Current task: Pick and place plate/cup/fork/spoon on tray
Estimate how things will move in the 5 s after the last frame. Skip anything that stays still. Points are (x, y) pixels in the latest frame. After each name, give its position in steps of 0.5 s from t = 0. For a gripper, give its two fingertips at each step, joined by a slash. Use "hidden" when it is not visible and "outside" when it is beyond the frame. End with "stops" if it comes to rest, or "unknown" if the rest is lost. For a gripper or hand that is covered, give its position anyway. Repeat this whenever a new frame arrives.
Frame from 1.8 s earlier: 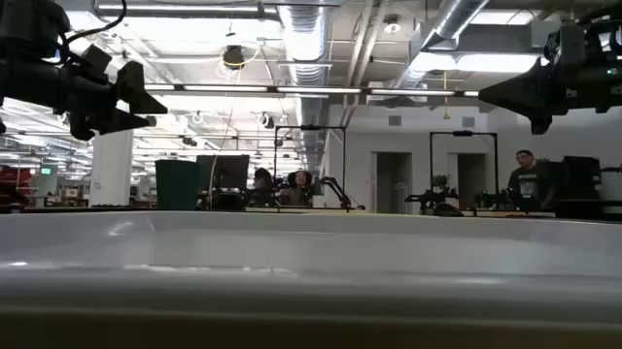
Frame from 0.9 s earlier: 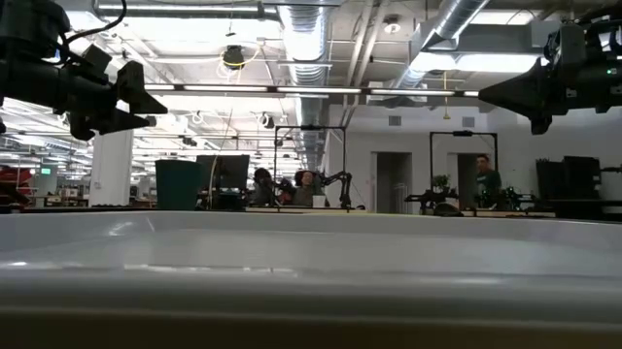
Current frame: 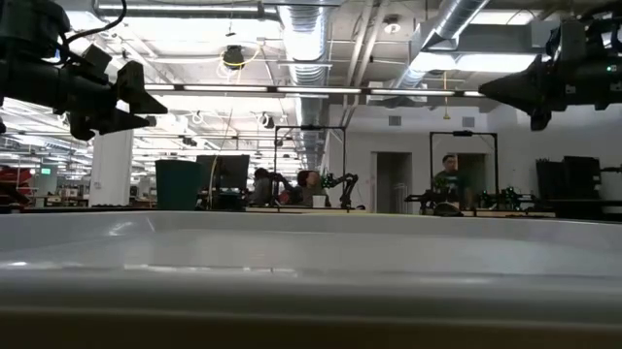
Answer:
robot's left gripper: (150, 122)/(166, 112) (148, 124)/(165, 111) (155, 116)/(170, 103) (170, 90)/(177, 68) (140, 131)/(157, 118) (85, 192)/(111, 187) (72, 213)/(100, 212) (72, 217)/(101, 217) (103, 201)/(125, 201) (64, 223)/(91, 225) (69, 226)/(89, 227)
robot's right gripper: (481, 86)/(480, 88) (493, 39)/(492, 43) (495, 38)/(494, 41) (495, 38)/(494, 45) (487, 52)/(487, 67) (484, 58)/(485, 75) (484, 58)/(485, 75) (485, 57)/(485, 74) (485, 57)/(485, 75) (482, 66)/(482, 83) (480, 74)/(481, 90)

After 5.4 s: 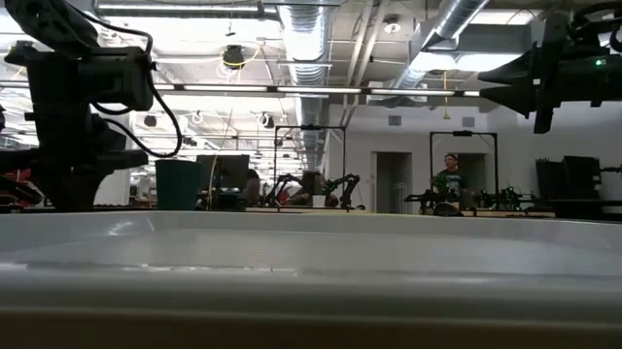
fork with peach handle: hidden (66, 193) (109, 177) (162, 157) (186, 132) (141, 140) (140, 162) (159, 183) (170, 211) (126, 233) (136, 239)
robot's left gripper: (71, 229)/(73, 229) (100, 205)/(102, 205) (159, 160)/(160, 160) (228, 148)/(232, 147) (239, 167)/(243, 166) (214, 194)/(218, 193) (216, 201)/(220, 200) (207, 203)/(211, 203) (241, 208)/(244, 207) (205, 223)/(210, 222) (209, 222)/(213, 221)

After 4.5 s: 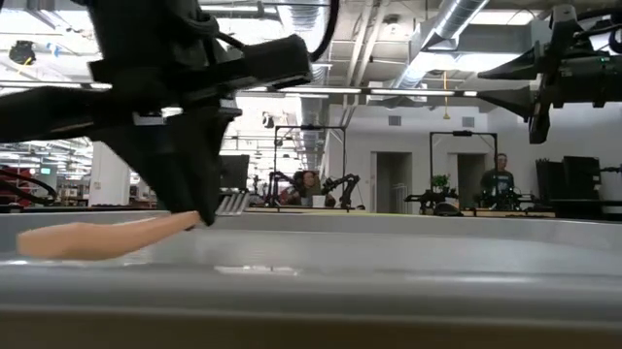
fork with peach handle: (126, 233) (136, 239) (146, 245) (156, 246) stops
robot's left gripper: (205, 223)/(210, 222) (209, 222)/(213, 221) (205, 254)/(210, 253) (205, 256)/(226, 254) (212, 214)/(250, 206) (45, 155)/(80, 155) outside outside outside outside outside

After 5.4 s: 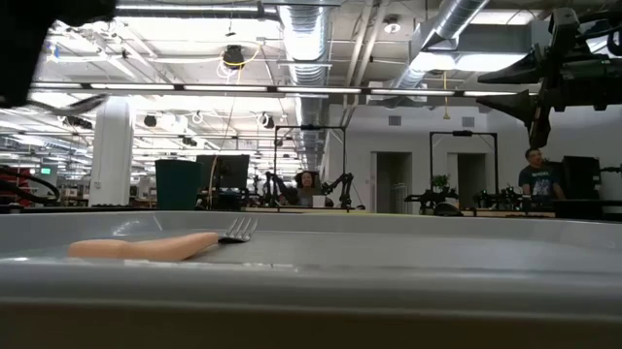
spoon with orange handle: (49, 105) (101, 121) (105, 166) (104, 200) (104, 221) (105, 228) (119, 232) (143, 233) (155, 232) stops
robot's left gripper: (12, 106)/(12, 106) (154, 140)/(154, 140) (145, 179)/(145, 179) (148, 207)/(148, 207) (145, 220)/(145, 220) (146, 229)/(146, 229) (145, 245)/(145, 245) (139, 245)/(151, 245) (152, 221)/(190, 216) (205, 122)/(236, 106) (222, 94)/(240, 85)

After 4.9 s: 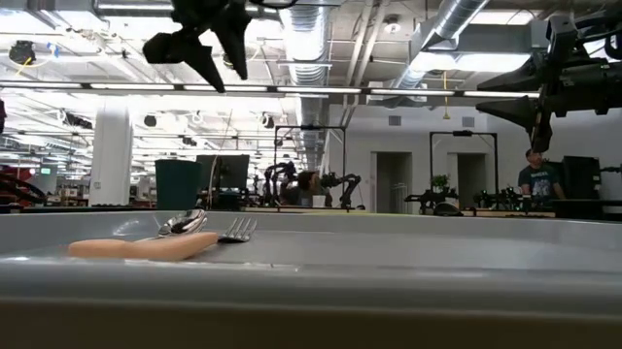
teal cup: (178, 187) (178, 187) (178, 187) (178, 187) (177, 187) (176, 175) (261, 105) (351, 67) (416, 96) (431, 132) (434, 149)
robot's left gripper: (225, 92)/(244, 81) (199, 114)/(214, 114) (179, 142)/(188, 145) (177, 156)/(184, 160) (173, 169)/(176, 172) (174, 161)/(174, 161) (263, 73)/(263, 73) (355, 27)/(355, 27) (417, 64)/(417, 64) (426, 85)/(426, 85) (418, 122)/(418, 122)

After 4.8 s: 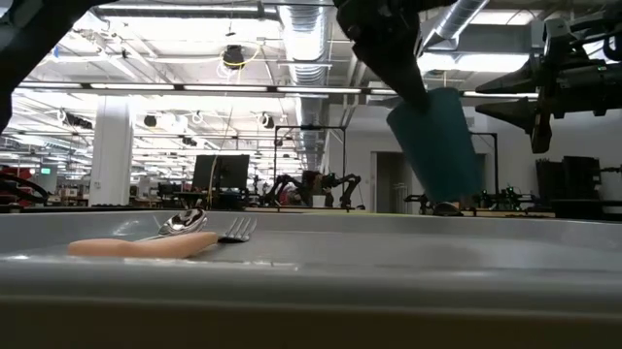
teal cup: (435, 144) (431, 155) (428, 173) (433, 179) (440, 181) (446, 183) (447, 183) (447, 183) (455, 184) (459, 184) (465, 183)
robot's left gripper: (427, 107)/(427, 107) (422, 120)/(422, 120) (415, 144)/(415, 144) (425, 140)/(422, 140) (447, 128)/(444, 130) (454, 91)/(455, 91) (340, 117)/(340, 117) (401, 156)/(401, 156) (420, 146)/(420, 146) (366, 190)/(366, 190) (427, 166)/(427, 166)

